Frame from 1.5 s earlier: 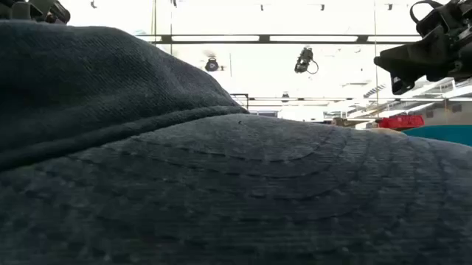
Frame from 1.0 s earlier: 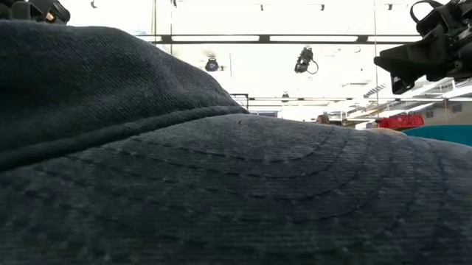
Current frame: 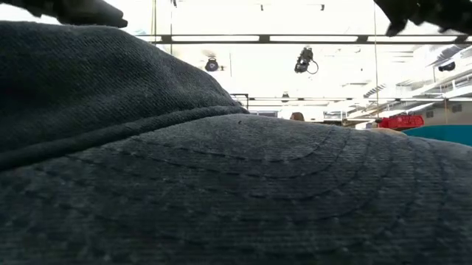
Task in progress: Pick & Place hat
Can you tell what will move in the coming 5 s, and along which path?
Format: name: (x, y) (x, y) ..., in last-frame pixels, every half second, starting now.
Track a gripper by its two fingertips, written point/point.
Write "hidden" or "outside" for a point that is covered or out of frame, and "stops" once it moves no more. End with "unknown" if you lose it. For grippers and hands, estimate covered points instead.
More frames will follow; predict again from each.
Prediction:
robot's left gripper: (130, 23)/(125, 15) (123, 80)/(113, 71) (107, 132)/(88, 125) (93, 160)/(89, 160) (160, 101)/(159, 100) (189, 74)/(190, 73) (184, 130)/(186, 130) (186, 127)/(187, 127) (179, 140)/(182, 140) (185, 130)/(192, 133) (211, 90)/(207, 86)
robot's right gripper: outside (306, 25)/(301, 34) (293, 44)/(289, 52) (292, 46)/(289, 54) (293, 48)/(290, 56) (293, 49)/(290, 56) (294, 49)/(290, 57) (295, 54)/(292, 61) (295, 53)/(292, 61) (297, 55)/(294, 63) (312, 33)/(303, 47)

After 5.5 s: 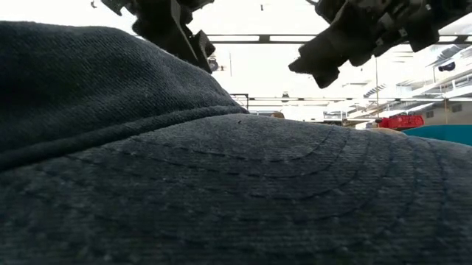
dark blue denim cap: (206, 166) (206, 166) (206, 166) (197, 139) (195, 134) (194, 135) stops
robot's left gripper: (211, 70)/(193, 57) (221, 73)/(185, 50) (236, 122)/(209, 110) (231, 89)/(230, 88) (186, 40)/(186, 39) (186, 64)/(186, 64) (180, 125)/(181, 125) (178, 139)/(187, 139) (189, 109)/(198, 110) (201, 136)/(202, 136) (196, 163)/(197, 163)
robot's right gripper: (301, 54)/(291, 69) (304, 70)/(294, 83) (308, 78)/(298, 90) (311, 82)/(299, 92) (309, 80)/(299, 90) (306, 75)/(296, 86) (307, 76)/(297, 88) (307, 76)/(297, 87) (307, 75)/(297, 88) (302, 79)/(295, 90) (304, 82)/(296, 93)

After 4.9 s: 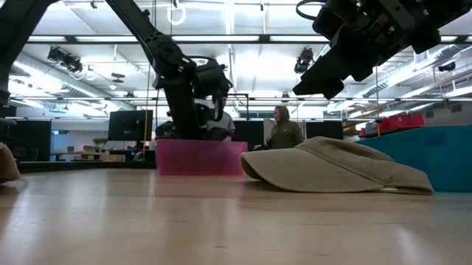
tan baseball cap: (336, 166) (336, 166) (336, 166) (301, 154) (319, 104) (391, 88) (429, 104) (432, 110) hidden hidden hidden
robot's left gripper: (196, 164)/(196, 164) (202, 120)/(203, 120) (208, 99)/(209, 99) stops
robot's right gripper: (303, 80)/(295, 91) (328, 101)/(316, 110) (329, 154)/(321, 155) (300, 169)/(300, 170) (294, 66)/(295, 66) (386, 79)/(387, 79) (406, 104)/(407, 104) (431, 109)/(432, 109) (422, 133)/(434, 132) (419, 96)/(427, 99) outside

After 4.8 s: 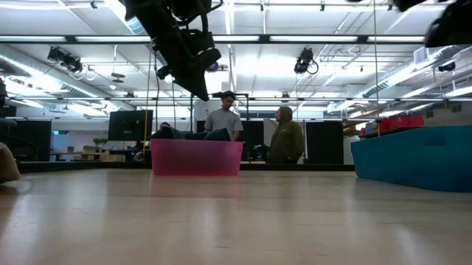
tan baseball cap: hidden hidden hidden hidden hidden (426, 104) (419, 84) (428, 96) (440, 110) (447, 119) (442, 118)
robot's right gripper: outside outside outside outside outside (433, 36)/(433, 36) (429, 46)/(430, 46) (454, 76)/(455, 77) outside (456, 108)/(456, 108) (459, 146)/(464, 147)

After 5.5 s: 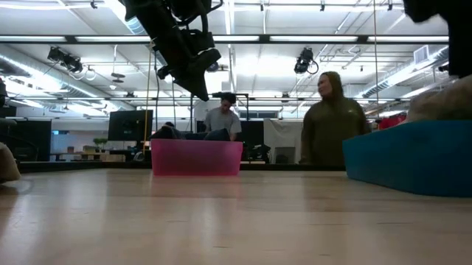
tan baseball cap: (444, 113) (444, 113) (441, 116) (434, 124) (432, 125) (432, 126) (424, 143) stops
robot's left gripper: (207, 99)/(207, 99) (207, 99)/(207, 99) (207, 99)/(207, 99) (207, 99)/(207, 99) (207, 99)/(207, 99) (206, 100)/(207, 100) (206, 100)/(207, 100) (208, 77)/(208, 77) (156, 48)/(156, 47) (96, 57)/(98, 48) outside/(1, 53)
robot's right gripper: (454, 77)/(466, 85) outside (462, 121)/(462, 122) (401, 162)/(402, 162) (386, 98)/(387, 99) outside (460, 168)/(460, 168) (457, 120)/(459, 120) (363, 85)/(363, 84) (297, 64)/(297, 64) (270, 109)/(269, 107)

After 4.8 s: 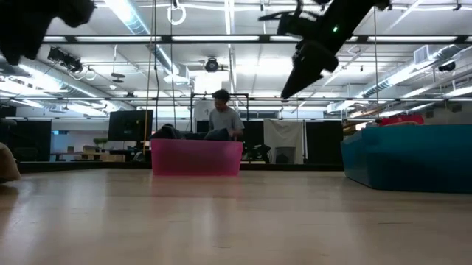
tan baseball cap: (7, 164) (7, 164) (10, 165) (10, 165) (10, 165) (17, 164) (47, 116) (133, 87) (199, 70) (206, 75) (212, 88)
robot's left gripper: (11, 62)/(27, 55) outside outside outside outside outside (24, 106)/(24, 106) (164, 80)/(163, 80) (221, 58)/(221, 58) (225, 71)/(225, 71) (219, 75)/(221, 79)
robot's right gripper: (283, 96)/(283, 95) (258, 121)/(256, 118) (256, 120)/(254, 116) (248, 111)/(246, 107) (248, 111)/(245, 107) (248, 110)/(244, 107) (239, 97)/(234, 96) (216, 36)/(209, 43) (218, 60)/(214, 62) (227, 83)/(227, 84) (254, 101)/(255, 101)

